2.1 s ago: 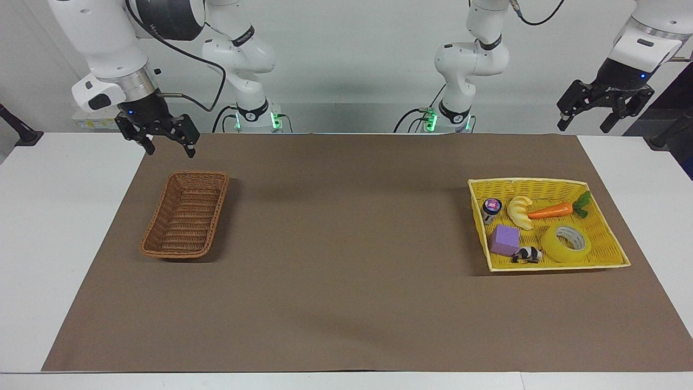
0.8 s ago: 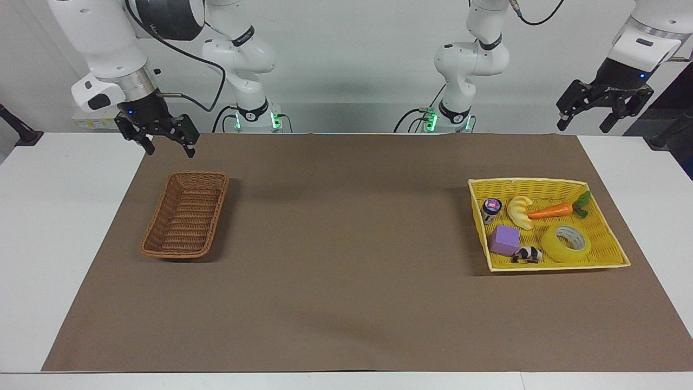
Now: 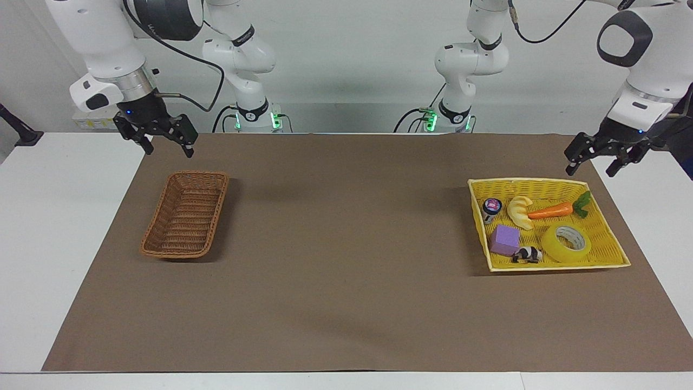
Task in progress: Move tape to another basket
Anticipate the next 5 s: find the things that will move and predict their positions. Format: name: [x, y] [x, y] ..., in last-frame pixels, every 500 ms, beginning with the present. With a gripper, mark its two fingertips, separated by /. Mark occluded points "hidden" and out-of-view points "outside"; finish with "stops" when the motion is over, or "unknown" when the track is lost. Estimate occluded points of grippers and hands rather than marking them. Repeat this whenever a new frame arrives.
yellow tape roll: [566, 243] [566, 243] [566, 243] [566, 243] [566, 243] [564, 240] [527, 231] [464, 234] [419, 231] [388, 217] [376, 213]
robot's left gripper: [572, 173]/[610, 174] [580, 212]/[615, 213] [576, 238]/[609, 239] [573, 244]/[605, 245] [579, 247]/[587, 247] [580, 244]/[587, 245] [543, 231]/[551, 232] [473, 237]/[480, 237] [431, 237]/[438, 237] [397, 221]/[404, 221] [386, 215]/[393, 215]
robot's right gripper: [152, 152]/[189, 155] [159, 150]/[196, 152] [178, 147]/[213, 146] [191, 148]/[225, 144] [216, 151]/[247, 145] [228, 151]/[257, 144] [252, 149]/[278, 138] [289, 158]/[310, 143] [335, 176]/[355, 162] [352, 194]/[372, 184] [348, 205]/[369, 196]

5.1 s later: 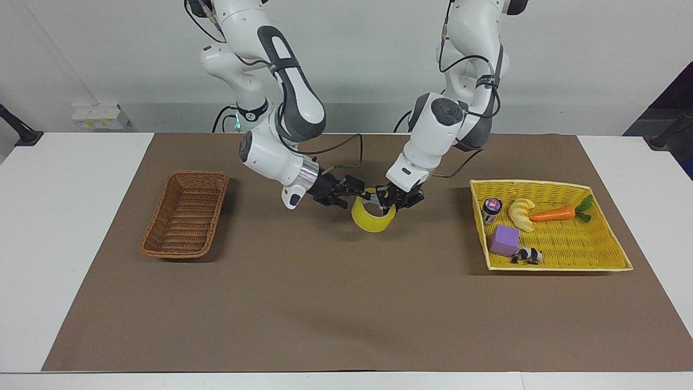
yellow tape roll: [374, 212] [370, 209] [367, 206] [366, 206] [344, 209] [293, 209] [234, 201] [203, 199] [188, 202] [181, 204] [175, 206]
robot's left gripper: [385, 215]/[392, 215] [380, 211]/[387, 211] [377, 209]/[387, 210] [373, 205]/[402, 208] [438, 214]/[471, 216] [528, 194]/[569, 198] [556, 177]/[600, 180] [554, 176]/[596, 180] [552, 170]/[593, 174] [553, 165]/[594, 167] [552, 165]/[593, 167]
robot's right gripper: [347, 206]/[368, 198] [357, 210]/[368, 207] [361, 209]/[364, 209] [361, 209]/[361, 209] [348, 212]/[348, 212] [284, 215]/[284, 215] [221, 205]/[221, 205] [186, 194]/[186, 194] [177, 202]/[177, 202] [161, 203]/[183, 205] [146, 198]/[181, 201]

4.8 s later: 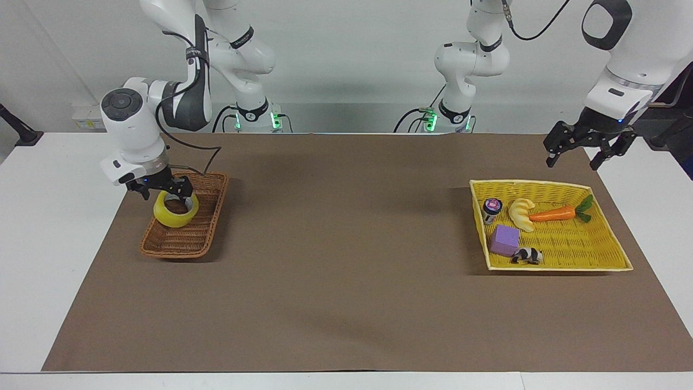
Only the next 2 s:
robot's right gripper: [149, 198]/[182, 201] [155, 193]/[191, 197] [172, 180]/[209, 182] [160, 151]/[198, 153] [160, 142]/[199, 144]

